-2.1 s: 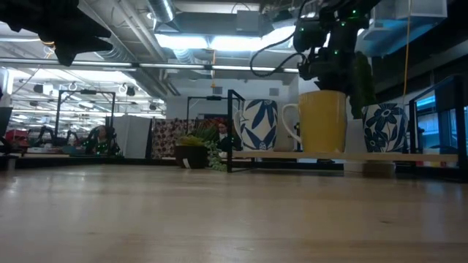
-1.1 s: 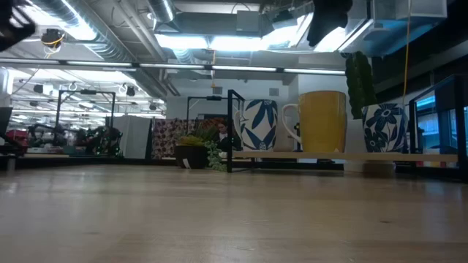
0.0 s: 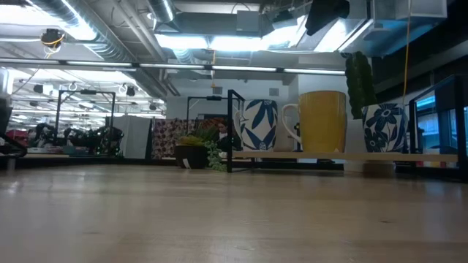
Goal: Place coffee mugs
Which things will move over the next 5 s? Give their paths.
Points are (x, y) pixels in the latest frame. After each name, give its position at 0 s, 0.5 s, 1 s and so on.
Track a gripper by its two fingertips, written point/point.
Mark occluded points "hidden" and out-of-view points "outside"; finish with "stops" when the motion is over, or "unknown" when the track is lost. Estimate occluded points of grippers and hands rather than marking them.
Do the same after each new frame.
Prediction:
green faceted mug: hidden (44, 124) (44, 124) (44, 124) (142, 123) (265, 122) (290, 121) (290, 121) (293, 119) (351, 85) (392, 75)
robot's left gripper: outside (93, 145)/(59, 135) outside outside (18, 82)/(16, 82) (261, 105)/(261, 105) outside outside outside outside outside
robot's right gripper: (304, 15)/(307, 20) (304, 13)/(307, 18) outside/(309, 4) outside outside outside/(316, 6) (271, 4)/(270, 17) (268, 37)/(262, 46) (269, 67)/(260, 75) (273, 82)/(272, 82) (364, 40)/(363, 40)

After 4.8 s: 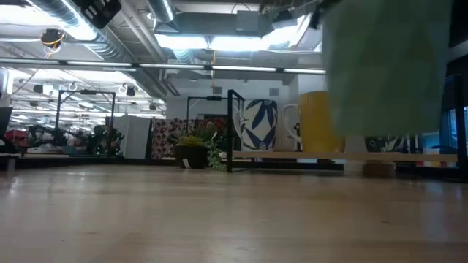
green faceted mug: (386, 64) (401, 90) (406, 110) (399, 112) (395, 112) (397, 118) (400, 124) stops
robot's left gripper: outside outside outside (119, 0)/(119, 0) (119, 0)/(119, 0) (122, 2)/(122, 2) (128, 5)/(128, 5) (128, 6)/(128, 6) (129, 6)/(129, 6) outside outside
robot's right gripper: (333, 46)/(333, 46) (388, 62)/(388, 62) (395, 86)/(395, 86) (392, 86)/(392, 86) (395, 98)/(395, 98) (408, 98)/(408, 98) (405, 98)/(405, 98) (402, 98)/(402, 98) (399, 97)/(404, 97) (379, 62)/(385, 64) outside

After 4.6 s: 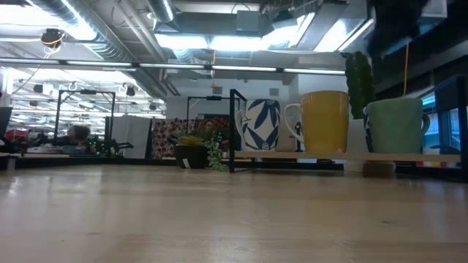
robot's left gripper: outside outside outside outside outside (92, 10)/(89, 7) stops
robot's right gripper: (368, 40)/(372, 43) outside outside outside outside/(391, 3) (397, 24)/(391, 26) (396, 34)/(391, 35) (397, 40)/(391, 40) (399, 51)/(392, 48) stops

